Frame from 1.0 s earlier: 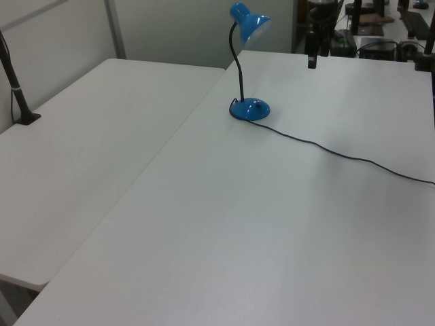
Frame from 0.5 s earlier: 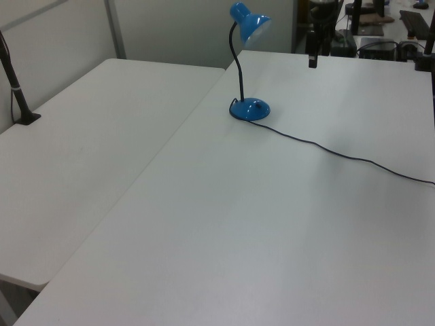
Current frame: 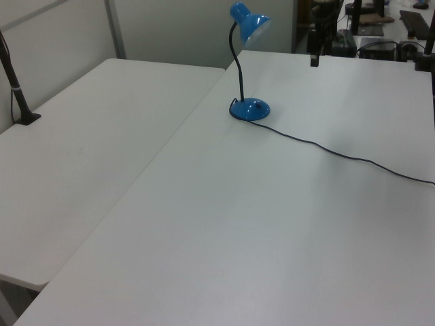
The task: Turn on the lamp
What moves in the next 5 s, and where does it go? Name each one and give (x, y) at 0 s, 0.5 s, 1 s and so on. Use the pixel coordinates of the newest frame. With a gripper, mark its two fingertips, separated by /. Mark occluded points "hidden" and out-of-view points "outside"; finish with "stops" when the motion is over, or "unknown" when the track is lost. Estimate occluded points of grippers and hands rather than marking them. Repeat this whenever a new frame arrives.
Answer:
gripper: (327, 55)/(315, 66) (324, 53)/(315, 63) (319, 61)/(319, 61) (300, 72)/(300, 72) (281, 91)/(281, 92) (265, 99)/(265, 99) (257, 107)/(257, 107) (254, 104)/(253, 104) stops

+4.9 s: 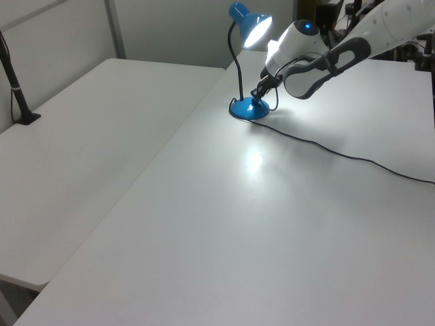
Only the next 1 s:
gripper: (254, 102)/(254, 102) (252, 98)/(252, 98) (262, 87)/(262, 88)

